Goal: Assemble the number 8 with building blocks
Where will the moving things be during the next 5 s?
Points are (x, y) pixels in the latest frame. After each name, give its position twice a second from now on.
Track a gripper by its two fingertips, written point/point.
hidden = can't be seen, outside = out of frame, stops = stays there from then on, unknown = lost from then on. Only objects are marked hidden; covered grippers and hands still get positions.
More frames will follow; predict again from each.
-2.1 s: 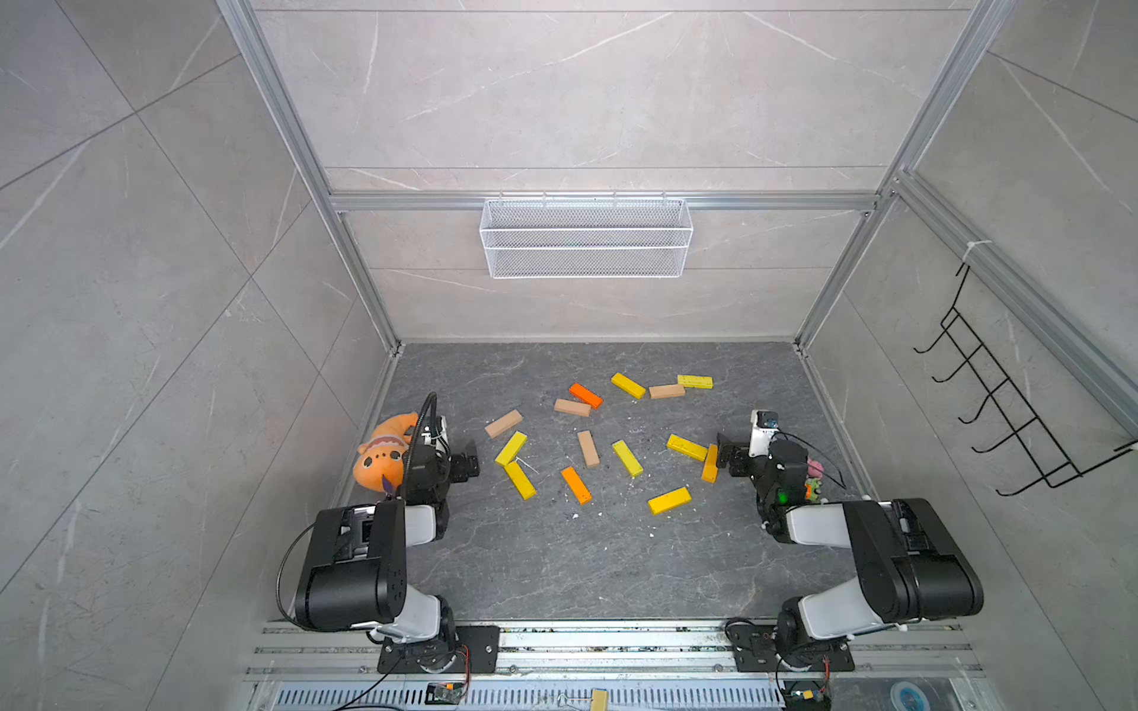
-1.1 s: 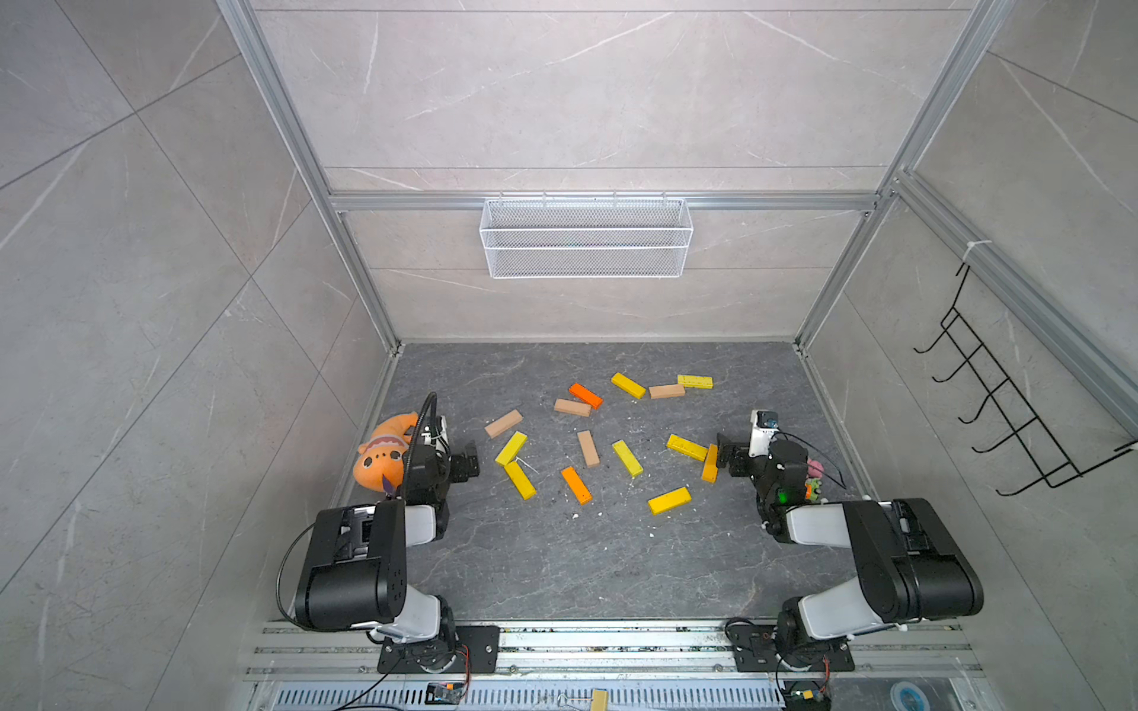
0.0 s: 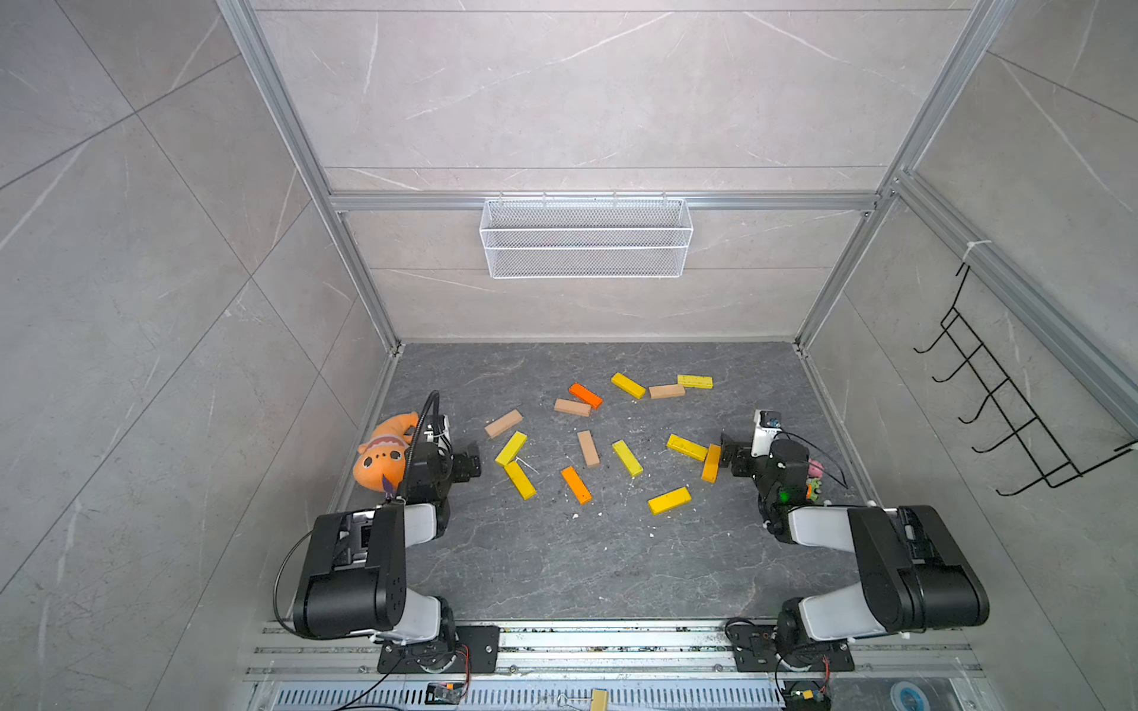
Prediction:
golden yellow block: (519, 480) (519, 480) (519, 480) (519, 480) hidden hidden (519, 480) (520, 479) (527, 472) (538, 457) (542, 454)
robot's left gripper: (433, 447)/(476, 444) (442, 414)/(488, 408) (482, 453)/(525, 443) (491, 503)/(532, 488) (507, 527)/(546, 514) (514, 502)/(549, 487) (503, 487)/(531, 475) (513, 483)/(532, 476) (521, 468)/(534, 465) (537, 448)/(550, 447) (538, 457)/(550, 456)
robot's right gripper: (722, 435)/(764, 437) (732, 388)/(775, 395) (677, 408)/(716, 411) (660, 415)/(700, 419) (661, 432)/(700, 432) (632, 464)/(669, 453) (612, 488)/(649, 470) (616, 484)/(655, 468) stops

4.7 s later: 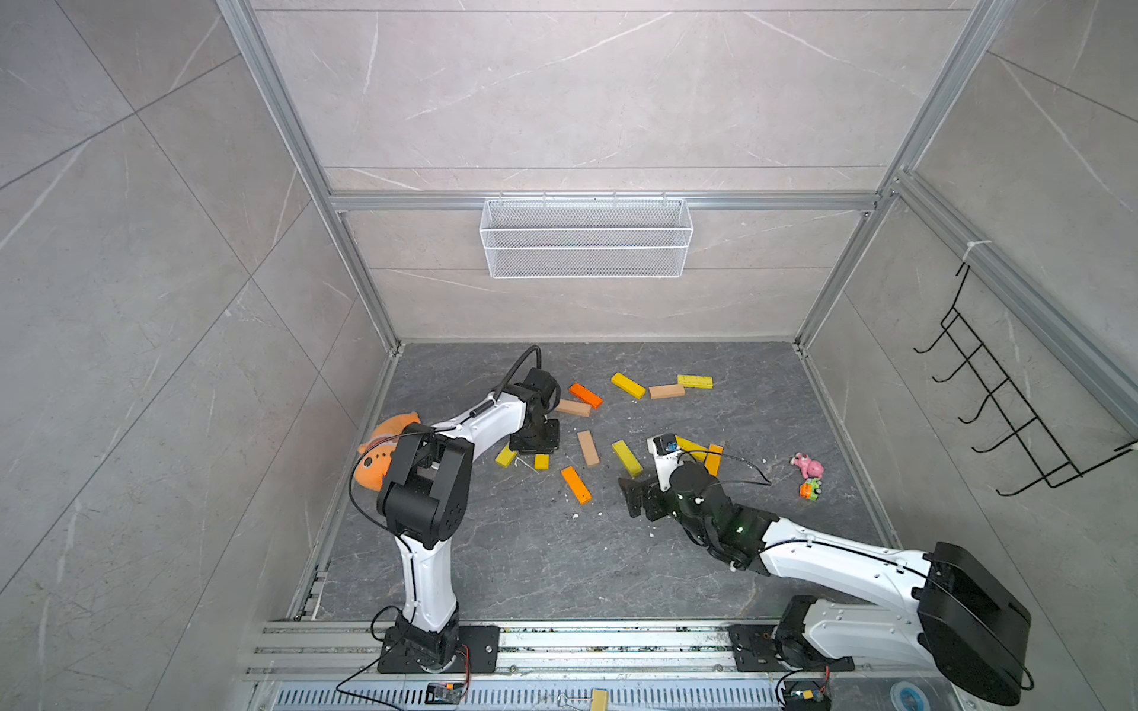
lemon yellow block: (510, 450) (510, 450) (510, 450) (510, 450) (510, 450) (510, 450) (510, 450) (510, 450) (521, 442) (533, 433) (555, 441)
robot's left gripper: (538, 451)/(550, 450) (537, 458)/(550, 457) (536, 458)/(551, 457) (536, 457)/(553, 457) (524, 446)/(546, 445) (497, 446)/(522, 443) (502, 447)/(526, 445) (505, 446)/(523, 446) (508, 449)/(520, 448) (520, 430)/(531, 432) (561, 434)/(569, 441)
robot's right gripper: (620, 481)/(659, 465) (620, 481)/(659, 465) (620, 481)/(659, 465) (620, 481)/(659, 465) (603, 489)/(641, 468) (571, 506)/(608, 475) (570, 507)/(607, 477) (572, 510)/(609, 480) (577, 512)/(614, 482) (585, 507)/(623, 478) (609, 505)/(648, 477)

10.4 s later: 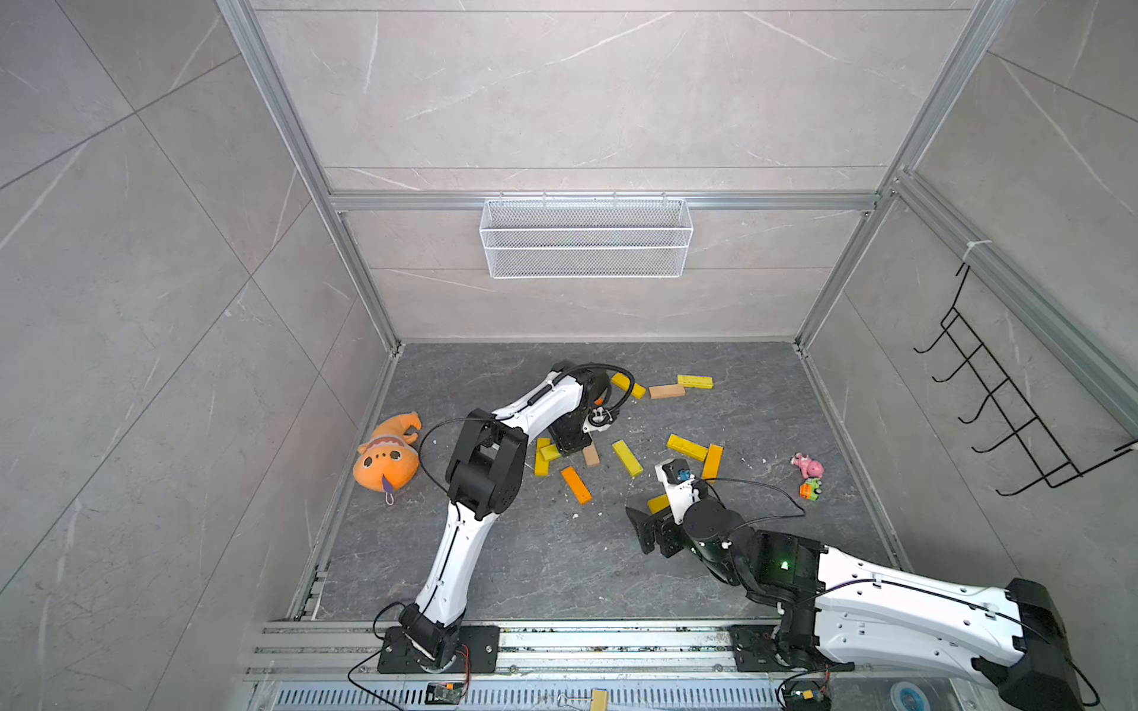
robot's left gripper: (561, 444)/(566, 455) (566, 443)/(571, 453) (562, 443)/(567, 454) (559, 444)/(564, 454) (558, 445)/(563, 455) (560, 448)/(565, 458) (569, 446)/(574, 456) (577, 443)/(583, 454) (567, 420)/(583, 439) (518, 447)/(547, 448) (519, 451)/(545, 438)
robot's right gripper: (627, 510)/(669, 487) (628, 511)/(670, 488) (628, 511)/(670, 488) (625, 516)/(664, 491) (617, 527)/(652, 497) (618, 525)/(654, 495) (620, 524)/(656, 494) (624, 524)/(662, 495) (609, 507)/(648, 479) (588, 473)/(620, 452) (577, 456)/(605, 436)

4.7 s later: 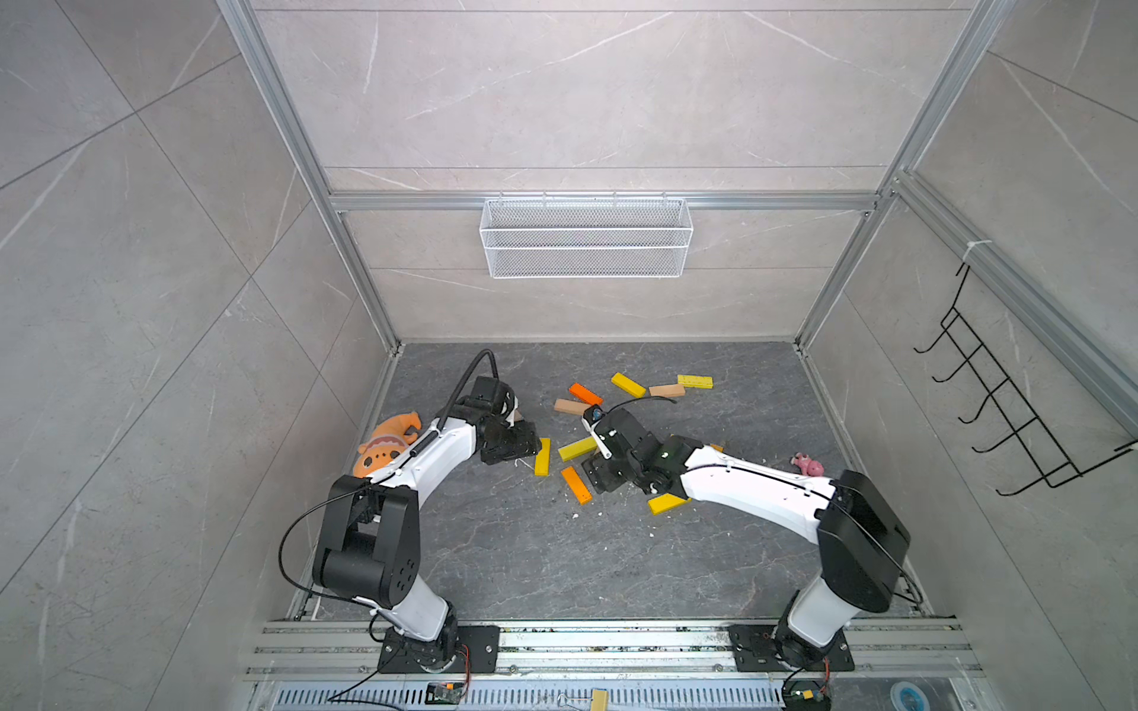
robot's right gripper: (587, 469)/(616, 449) (576, 456)/(602, 436) (572, 460)/(597, 441) (568, 458)/(592, 439) (568, 455)/(596, 437) (566, 457)/(594, 440) stops

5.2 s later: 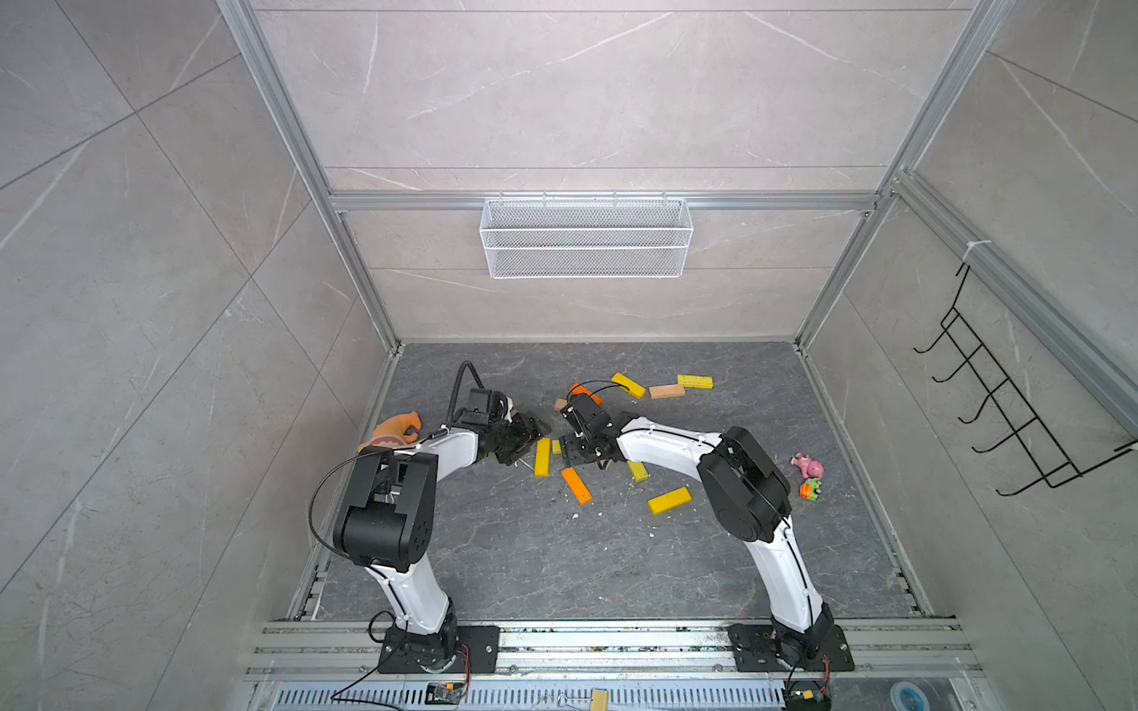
robot's right gripper: (564, 454)/(591, 448) (561, 454)/(587, 449) (561, 454)/(588, 449) (580, 463)/(608, 458) (597, 452)/(622, 452) (603, 456)/(623, 457) (604, 460)/(624, 462) (606, 463)/(621, 463) (598, 467)/(612, 467) stops

